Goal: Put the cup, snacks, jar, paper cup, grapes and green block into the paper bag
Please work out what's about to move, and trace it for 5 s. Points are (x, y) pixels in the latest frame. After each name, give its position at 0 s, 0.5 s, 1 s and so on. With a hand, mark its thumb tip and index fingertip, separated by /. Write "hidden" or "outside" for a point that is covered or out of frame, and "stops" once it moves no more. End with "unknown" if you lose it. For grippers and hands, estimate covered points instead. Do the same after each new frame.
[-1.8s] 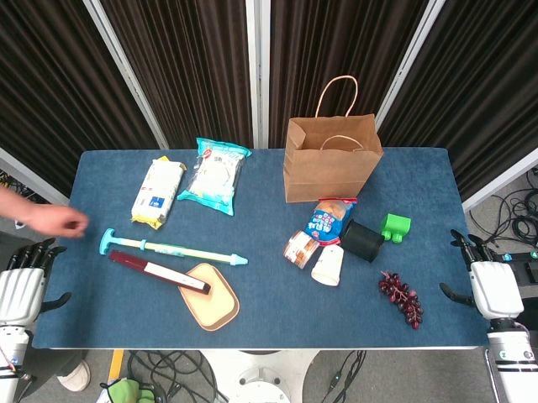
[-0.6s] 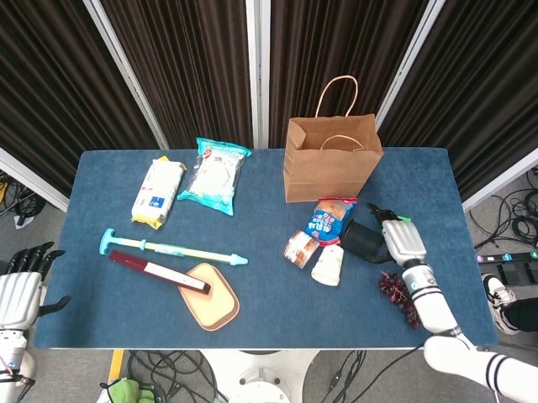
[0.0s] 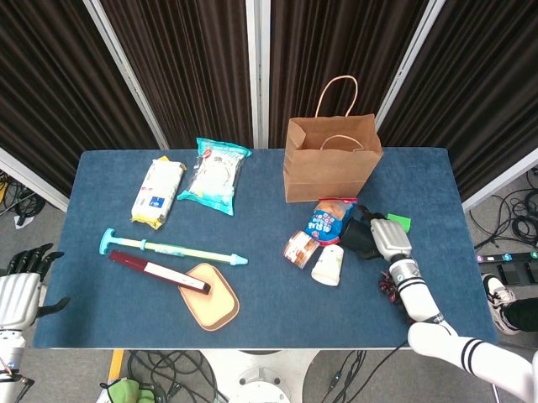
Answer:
black mesh cup: (360, 238) (356, 236) (368, 186) (372, 145) (368, 114) hidden hidden hidden hidden hidden hidden
left robot hand: (69, 298)/(64, 253) (66, 299)/(61, 254) (67, 297)/(62, 252) (65, 299)/(59, 253) (63, 300)/(57, 255) stops
right robot hand: (359, 255)/(356, 205) (357, 254)/(350, 214) (370, 212)/(366, 164) (372, 169)/(367, 121) (368, 137)/(362, 89) (357, 149)/(344, 91) (355, 172)/(344, 116) (365, 216)/(350, 168) (365, 245)/(341, 200) (343, 239)/(316, 196) (334, 226)/(314, 194)

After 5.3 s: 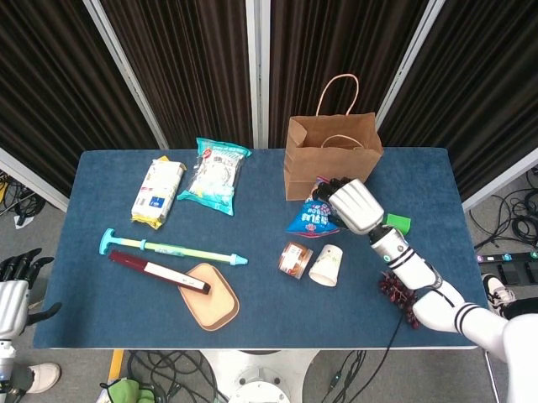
blue snack packet: (319, 211) (353, 148) (360, 125) (340, 136) (324, 145) (309, 145) (309, 145) (309, 145) (309, 145) hidden (309, 145)
jar with orange lid: (295, 259) (297, 256) (297, 256) (297, 256) (297, 256) (297, 256) (297, 256) (295, 254) (291, 226) (325, 146) (362, 116)
right robot hand: (329, 218)/(314, 193) (373, 167)/(361, 129) (377, 139)/(370, 100) (357, 144)/(356, 96) (338, 176)/(335, 121) (322, 241)/(300, 198) (314, 264)/(280, 229) (305, 264)/(275, 236) (304, 240)/(281, 211) (334, 172)/(321, 127) (364, 141)/(365, 94)

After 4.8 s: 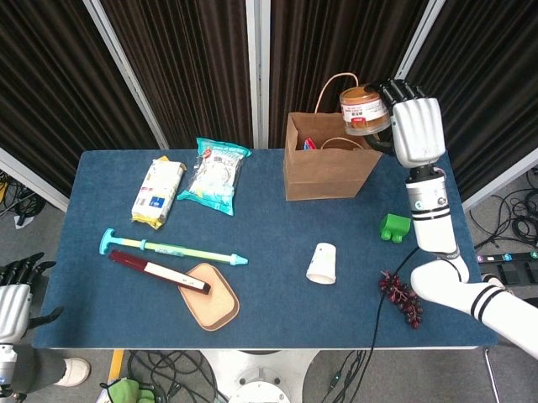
jar with orange lid: (365, 110) (358, 124) (352, 135) (346, 149) stops
white paper cup: (322, 264) (322, 264) (322, 264) (322, 264) (322, 264) (322, 264) (322, 264) (319, 252) (337, 179) (364, 121) (352, 127)
right robot hand: (366, 137)/(365, 88) (361, 148)/(364, 103) (352, 153)/(353, 93) (337, 160)/(340, 97) (342, 250)/(322, 213) (351, 276)/(316, 241) (337, 277)/(311, 256) (329, 266)/(305, 246) (346, 203)/(329, 170) (364, 146)/(363, 106) (357, 145)/(356, 99)

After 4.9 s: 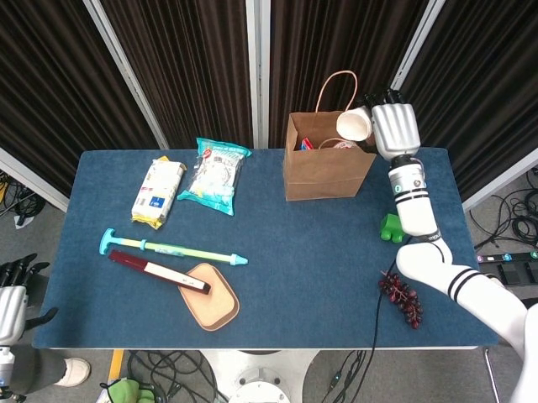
white paper cup: (357, 123) (333, 141) stops
bunch of purple grapes: (401, 299) (401, 299) (401, 299) (401, 299) (401, 299) (398, 296) (392, 293) (383, 289) (374, 270) (370, 202) (373, 125)
right robot hand: (359, 144)/(357, 102) (347, 149)/(352, 86) (367, 212)/(361, 162) (391, 271)/(375, 225) (405, 305)/(386, 262) (400, 309)/(384, 273) (391, 302)/(376, 275) (381, 296)/(370, 274) (373, 278)/(361, 255) (369, 215)/(362, 186) (372, 135)/(371, 101)

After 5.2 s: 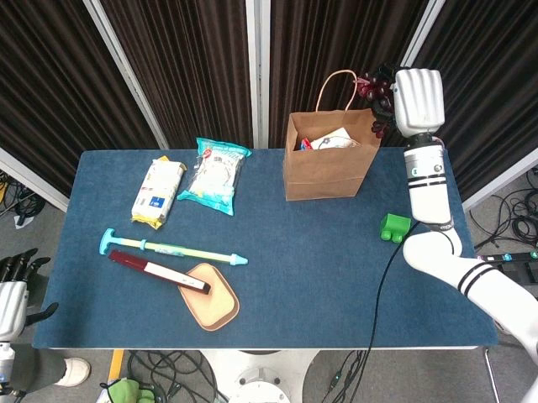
bunch of purple grapes: (376, 101) (357, 113) (354, 141) (354, 147) stops
green block: (395, 228) (395, 228) (395, 228) (395, 228) (395, 228) (395, 228) (393, 229) (375, 217) (360, 178) (368, 121) (346, 136)
right robot hand: (374, 109)/(375, 74) (357, 126)/(357, 91) (357, 132)/(361, 78) (397, 190)/(405, 134) (418, 232)/(419, 182) (412, 246)/(407, 203) (397, 243)/(391, 211) (376, 227)/(371, 202) (362, 187)/(358, 162) (366, 131)/(368, 102) (347, 138)/(349, 88)

